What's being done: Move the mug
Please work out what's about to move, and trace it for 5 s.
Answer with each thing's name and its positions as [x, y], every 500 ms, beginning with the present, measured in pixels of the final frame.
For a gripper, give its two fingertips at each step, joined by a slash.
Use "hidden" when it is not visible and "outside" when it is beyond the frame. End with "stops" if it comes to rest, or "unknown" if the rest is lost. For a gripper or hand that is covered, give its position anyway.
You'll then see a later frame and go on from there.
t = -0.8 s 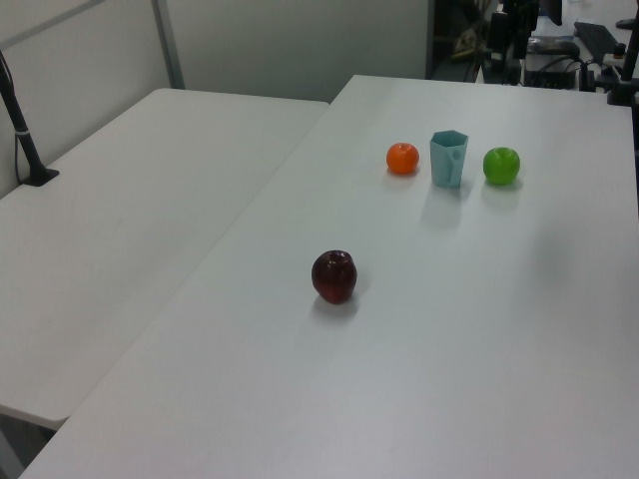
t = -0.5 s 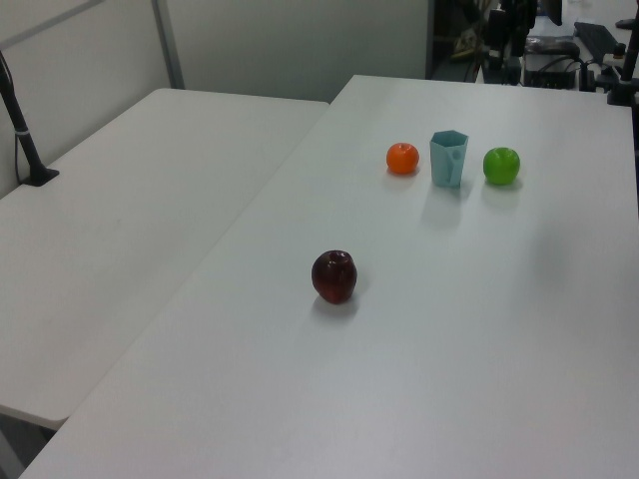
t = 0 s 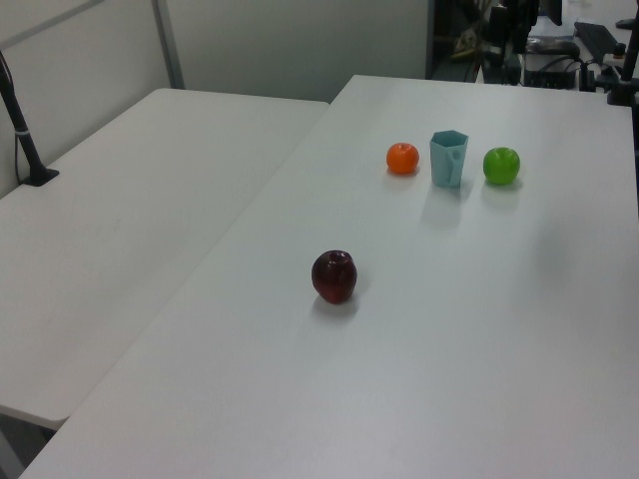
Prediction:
teal hexagonal mug: [448, 159] [448, 159] [448, 159] [448, 159] [448, 159] [448, 159] [448, 159] [448, 159] [445, 160] [441, 158] [438, 151]
gripper: [517, 53]/[496, 66] [518, 47]/[496, 60] [514, 46]/[485, 56] [497, 63]/[466, 74] [480, 112]/[449, 125] [477, 138]/[441, 147] [471, 169]/[435, 177] [465, 169]/[435, 176] [459, 169]/[443, 173] [456, 169]/[446, 172] [454, 163]/[444, 166]

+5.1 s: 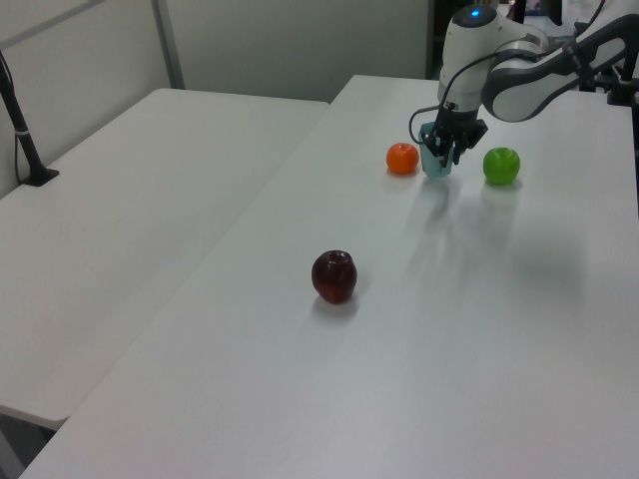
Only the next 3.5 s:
teal hexagonal mug: [437, 150] [425, 142] [430, 169] [436, 192] [436, 204] [437, 212] [442, 214] [442, 214]
gripper: [454, 161]/[444, 163] [447, 147]/[439, 150] [458, 169]/[451, 173] [470, 195]/[465, 201] [468, 205]/[463, 211] [468, 207]/[463, 214] [477, 199]/[463, 218] [498, 139]/[483, 162]

